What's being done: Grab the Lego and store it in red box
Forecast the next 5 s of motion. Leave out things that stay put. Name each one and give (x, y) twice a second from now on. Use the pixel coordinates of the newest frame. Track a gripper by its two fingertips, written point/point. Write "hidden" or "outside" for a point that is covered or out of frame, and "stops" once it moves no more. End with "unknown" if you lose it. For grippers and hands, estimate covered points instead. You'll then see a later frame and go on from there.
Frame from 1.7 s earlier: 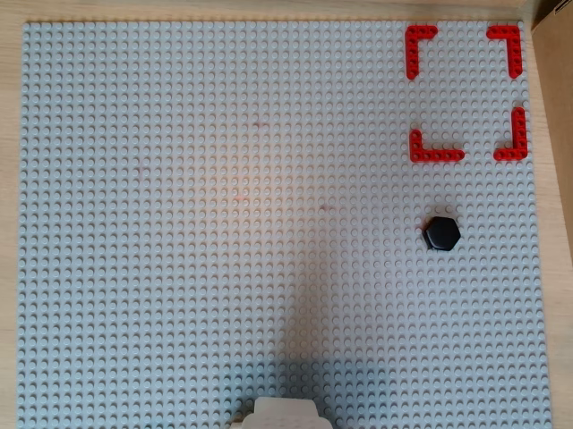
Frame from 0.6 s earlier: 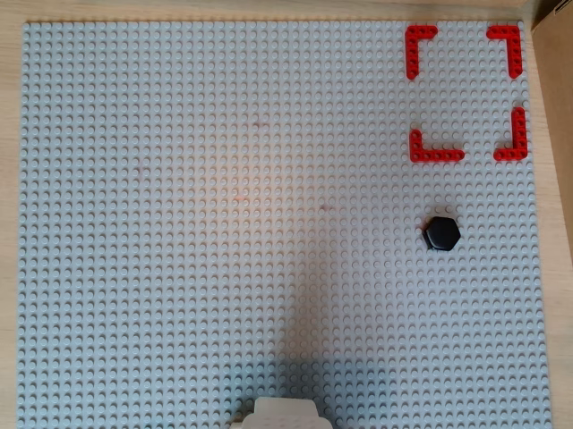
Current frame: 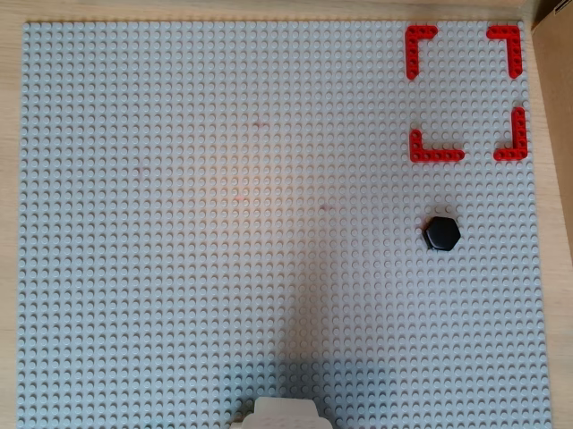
white robot gripper: outside outside outside outside outside outside (443, 207)/(470, 220) (426, 223)/(476, 245) (424, 230)/(474, 251) (421, 236)/(471, 256) (420, 236)/(469, 256)

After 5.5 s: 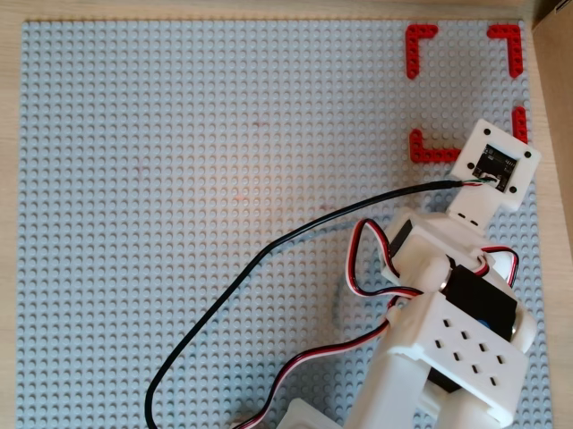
white robot gripper: (419, 234)/(467, 254) (421, 232)/(464, 250) (423, 231)/(461, 247) (425, 229)/(457, 243) (435, 216)/(468, 231) (446, 203)/(479, 218) (436, 164)/(471, 176) (429, 133)/(465, 142) (436, 123)/(470, 134) (442, 113)/(474, 125) (442, 109)/(478, 123)

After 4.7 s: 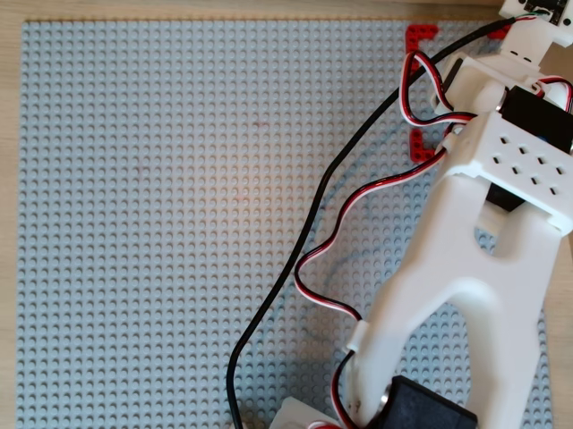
white robot gripper: (444, 109)/(475, 122) (441, 109)/(480, 125) (435, 118)/(482, 136) (419, 164)/(471, 181) (402, 210)/(459, 227) (392, 238)/(452, 254) outside outside outside outside outside

